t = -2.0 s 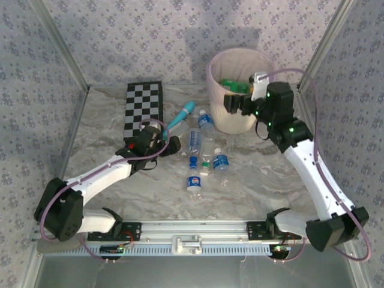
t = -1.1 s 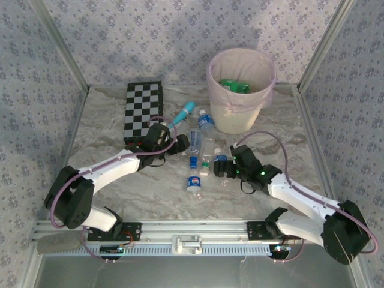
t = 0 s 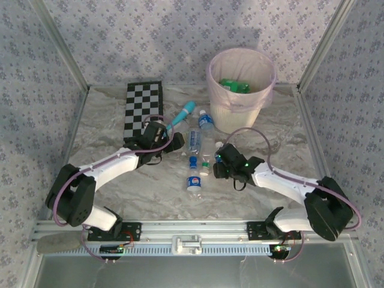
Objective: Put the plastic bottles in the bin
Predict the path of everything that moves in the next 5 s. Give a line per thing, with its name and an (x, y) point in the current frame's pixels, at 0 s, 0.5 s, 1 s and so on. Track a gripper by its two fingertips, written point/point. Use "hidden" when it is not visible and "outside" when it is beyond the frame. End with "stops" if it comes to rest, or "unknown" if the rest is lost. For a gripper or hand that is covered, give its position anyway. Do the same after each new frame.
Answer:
blue-label bottle with white cap: (221, 161) (236, 145) (251, 114) (249, 73) (241, 69) (229, 84) (226, 84) stops
robot's left gripper: (162, 146)/(180, 140) (161, 145)/(178, 137) (154, 142)/(172, 134) (148, 151)/(166, 143) (146, 154)/(164, 146) (145, 157)/(163, 149) (152, 158)/(170, 152) (169, 160)/(188, 158) (181, 185)/(202, 190) (181, 187)/(200, 193) (182, 187)/(194, 191)
robot's right gripper: (218, 169)/(229, 168) (228, 154)/(239, 154) (241, 125)/(251, 125) (240, 87)/(251, 86) (235, 70)/(245, 70) (228, 77)/(246, 79) (230, 73)/(252, 75) (227, 105)/(248, 104) (224, 123)/(244, 124) stops

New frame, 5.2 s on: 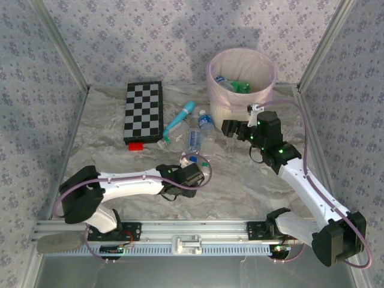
Pepsi bottle: (191, 177) (181, 147) (183, 128) (189, 131) (190, 133) (192, 132) (212, 104) (233, 74) (241, 66) (239, 72) (242, 76)
robot's left gripper: (180, 184)/(192, 188) (173, 153)/(185, 153) (180, 135)/(191, 138) (185, 137)/(195, 141) (186, 139)/(196, 143) (183, 137)/(198, 143) (156, 139)/(176, 137) (146, 150)/(163, 142) (148, 151)/(164, 143) stops
robot's right gripper: (225, 122)/(245, 123) (222, 121)/(241, 122) (205, 122)/(220, 120) (190, 123)/(201, 121) (184, 124)/(193, 122) (186, 123)/(193, 122) (204, 102)/(213, 101) (232, 59)/(244, 57) (234, 58)/(246, 58) (228, 62)/(247, 64) (230, 58)/(252, 59)

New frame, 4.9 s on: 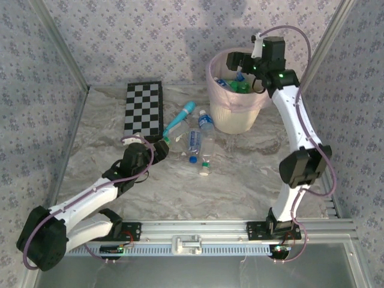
clear bottle with green neck band: (206, 156) (206, 156) (206, 156) (206, 156) (206, 156) (213, 159) (215, 160) (221, 134) (228, 103) (235, 71) (236, 68)
robot's left gripper: (148, 153)/(164, 144) (148, 155)/(165, 146) (152, 154)/(168, 145) (153, 154)/(169, 145) (152, 154)/(168, 145) (152, 154)/(168, 144) (152, 153)/(168, 144) (150, 153)/(166, 143) (138, 158)/(153, 146) (131, 164)/(145, 151) (134, 166)/(148, 154)
robot's right gripper: (230, 58)/(252, 60) (216, 96)/(237, 93) (203, 139)/(222, 138) (200, 146)/(218, 149) (198, 145)/(215, 148) (206, 149)/(222, 151) (207, 151)/(220, 152) (204, 145)/(215, 145) (191, 119)/(201, 117) (219, 57)/(230, 56) (231, 56)/(243, 57)

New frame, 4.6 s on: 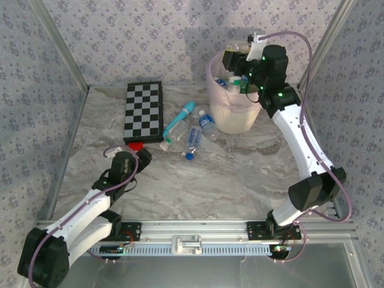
clear bottle with green neck band: (236, 65) (236, 69) (235, 72) (236, 73) (235, 74) (235, 74) (235, 74) (234, 76) stops
square clear bottle with green neck band: (175, 134) (175, 134) (175, 134) (175, 134) (175, 134) (175, 134) (175, 134) (175, 134) (178, 136) (184, 139) (189, 142)
robot's left gripper: (132, 166)/(146, 153) (134, 167)/(148, 154) (138, 164)/(153, 152) (145, 157)/(160, 146) (156, 131)/(174, 125) (162, 125)/(179, 128) (168, 128)/(183, 132) (171, 130)/(184, 133) (174, 131)/(183, 133) (170, 131)/(179, 132) (187, 136)/(195, 138)
robot's right gripper: (226, 52)/(238, 52) (230, 58)/(241, 59) (223, 60)/(244, 62) (235, 62)/(258, 63) (235, 105)/(256, 106) (236, 122)/(255, 125) (235, 123)/(253, 127) (236, 122)/(255, 127) (238, 123)/(256, 127) (230, 121)/(248, 126) (205, 113)/(222, 114)

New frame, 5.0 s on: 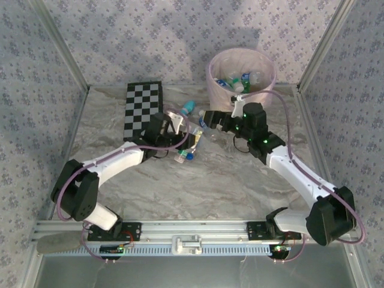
square clear bottle with green neck band: (189, 142) (189, 140) (188, 137) (186, 133) (185, 130) (185, 130) (190, 120) (222, 87) (245, 64) (234, 76) (232, 81)
robot's left gripper: (186, 136)/(194, 138) (186, 135)/(195, 137) (184, 129)/(192, 127) (181, 129)/(188, 125) (181, 128)/(187, 124) (174, 129)/(186, 120) (142, 131)/(156, 120) (148, 149)/(164, 139) (162, 147)/(179, 140) (162, 147)/(179, 140) (165, 145)/(182, 138)
robot's right gripper: (206, 113)/(222, 114) (197, 121)/(211, 122) (191, 141)/(205, 139) (184, 146)/(195, 144) (183, 148)/(190, 147) (183, 147)/(188, 147) (188, 138)/(194, 137) (212, 97)/(220, 95) (241, 79)/(249, 80) (233, 76)/(251, 79) (243, 83)/(265, 85)

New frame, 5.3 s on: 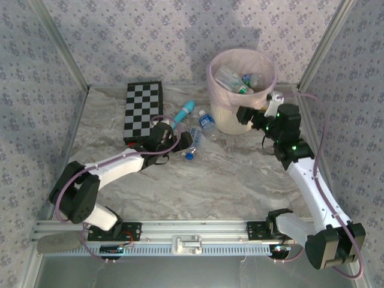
clear bottle with blue cap: (193, 142) (193, 142) (192, 142) (191, 143) (190, 143) (190, 139) (191, 136) (194, 131) (203, 123) (235, 88) (253, 64)
robot's left gripper: (171, 144)/(189, 138) (181, 141)/(200, 140) (185, 147)/(201, 147) (185, 148)/(195, 149) (184, 145)/(194, 147) (183, 137)/(194, 140) (185, 135)/(195, 138) (184, 135)/(198, 139) (169, 130)/(188, 132) (144, 144)/(162, 134) (158, 156)/(175, 147)
robot's right gripper: (241, 107)/(261, 109) (240, 119)/(257, 125) (239, 120)/(257, 125) (237, 121)/(254, 126) (210, 120)/(226, 121) (193, 120)/(206, 119) (185, 123)/(195, 122) (185, 122)/(191, 122) (196, 117)/(204, 116) (233, 81)/(243, 78) (253, 51)/(265, 51)

